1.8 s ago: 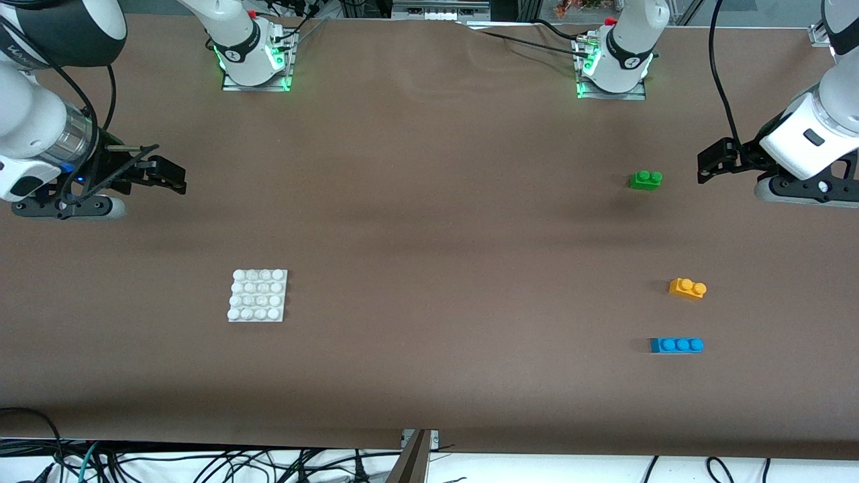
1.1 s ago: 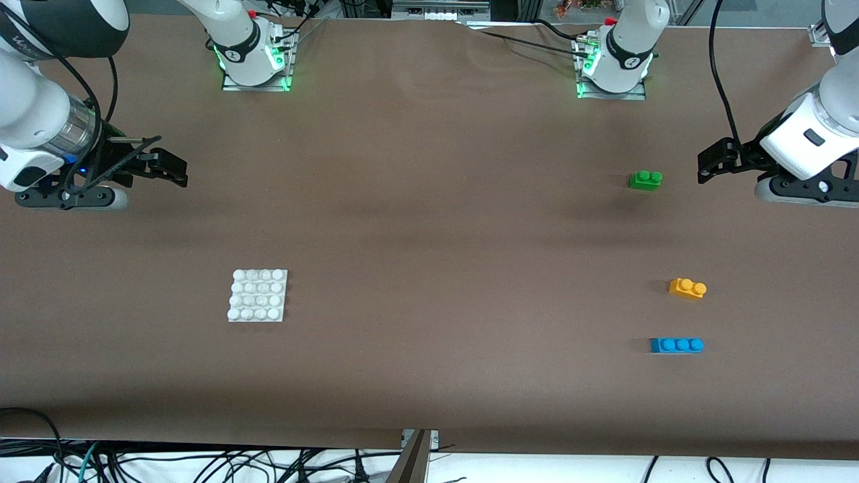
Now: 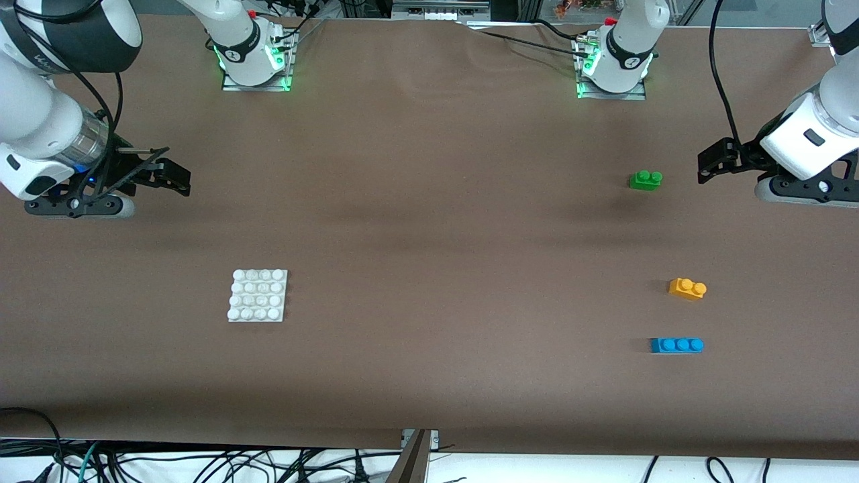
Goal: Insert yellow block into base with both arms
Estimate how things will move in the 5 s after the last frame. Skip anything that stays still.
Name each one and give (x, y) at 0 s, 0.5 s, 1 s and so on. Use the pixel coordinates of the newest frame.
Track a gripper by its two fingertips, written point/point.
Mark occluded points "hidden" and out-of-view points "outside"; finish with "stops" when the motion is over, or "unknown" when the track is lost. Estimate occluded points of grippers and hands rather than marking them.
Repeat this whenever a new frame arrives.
robot's right gripper: (136, 191)/(186, 191) (136, 191)/(186, 191) (136, 192)/(186, 192) (139, 192)/(188, 192) (155, 223)/(201, 220) (198, 269)/(237, 266) (213, 281)/(249, 279) (214, 288)/(250, 286) (220, 292)/(255, 290) (216, 301)/(251, 299) (219, 301)/(254, 299)

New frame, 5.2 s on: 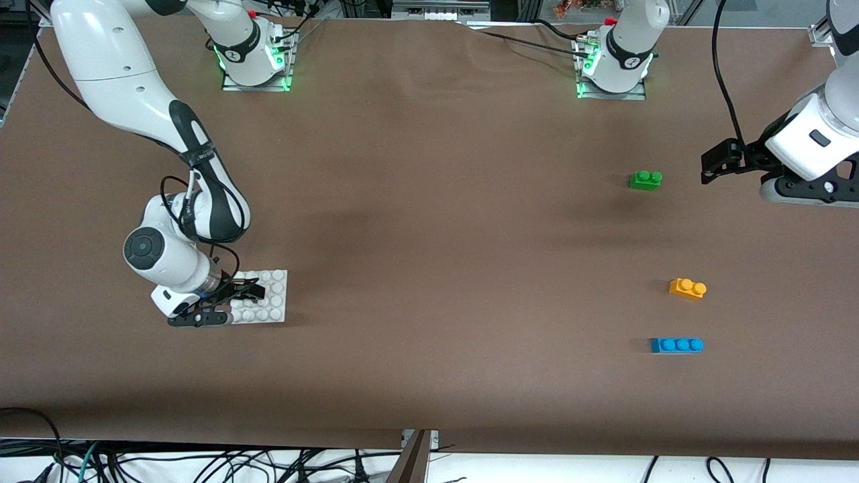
white studded base plate: (259, 297) (298, 293) (332, 287) (365, 282) (393, 282) (410, 274) (426, 269) (441, 265) (451, 263) stops
robot's left gripper: (705, 179)/(759, 182) (704, 178)/(759, 182) (704, 178)/(759, 182) (704, 178)/(759, 182) (704, 178)/(759, 182) (704, 178)/(759, 182) (704, 178)/(759, 182) (704, 178)/(759, 182) (704, 179)/(759, 182) (701, 184)/(755, 187) (731, 223)/(782, 227)
robot's right gripper: (223, 301)/(257, 299) (264, 293)/(298, 295) (293, 282)/(325, 290) (335, 267)/(365, 280) (362, 265)/(392, 279) (386, 261)/(418, 270) (399, 256)/(433, 262) (418, 254)/(451, 259) (428, 250)/(461, 257) (417, 257)/(450, 266) (340, 279)/(378, 287)

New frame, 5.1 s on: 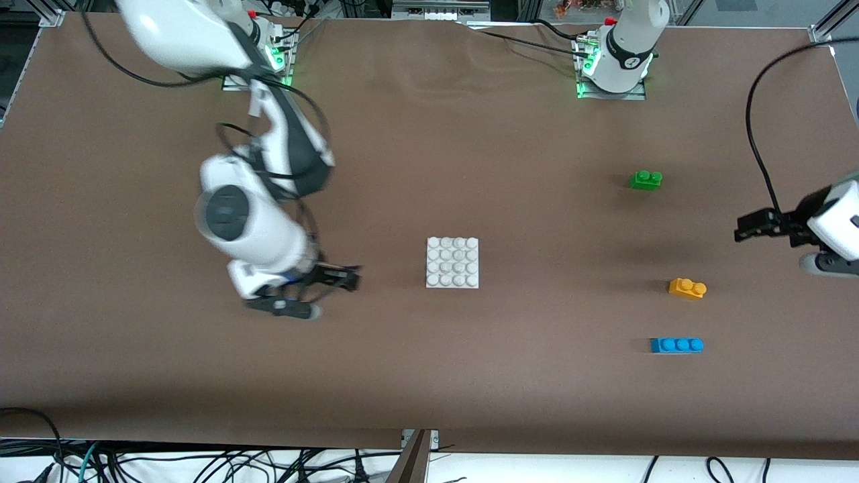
yellow block: (687, 288) (687, 288) (687, 288) (686, 288) (688, 289) (677, 285) hidden hidden (456, 254) stops
robot's left gripper: (738, 236)/(789, 241) (729, 283)/(773, 291) (683, 285)/(720, 296) (670, 281)/(705, 294) (675, 285)/(699, 295) (670, 279)/(698, 290) (565, 262)/(595, 266) (471, 256)/(500, 257) (440, 250)/(466, 251) stops
robot's right gripper: (307, 279)/(347, 286) (158, 213)/(206, 213) (119, 156)/(171, 157) (122, 157)/(174, 158) (122, 158)/(174, 158) (120, 161)/(173, 162) (109, 166)/(162, 167) (82, 166)/(135, 169) (83, 166)/(137, 170) (98, 176)/(150, 179) (100, 177)/(152, 180)

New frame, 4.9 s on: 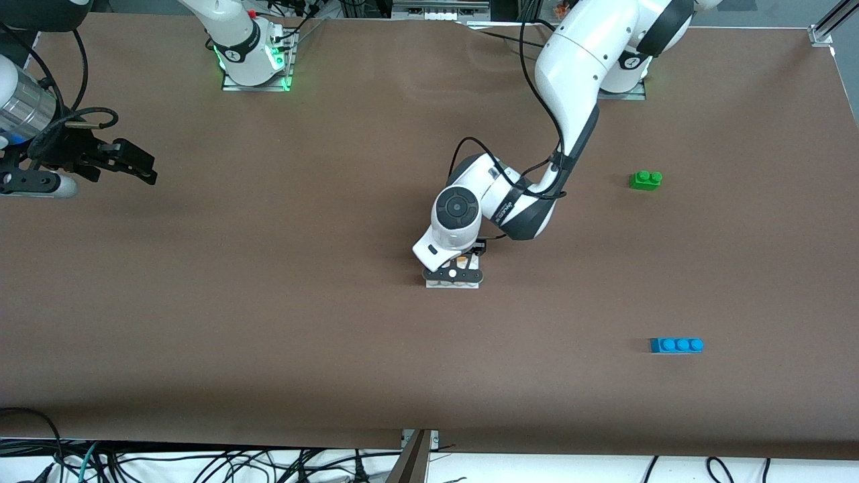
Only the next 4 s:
robot's left gripper: (440, 251)/(465, 252) (439, 252)/(465, 254) (431, 252)/(467, 254) (478, 230)/(523, 228) (639, 212)/(693, 211) (684, 172)/(736, 174) stops

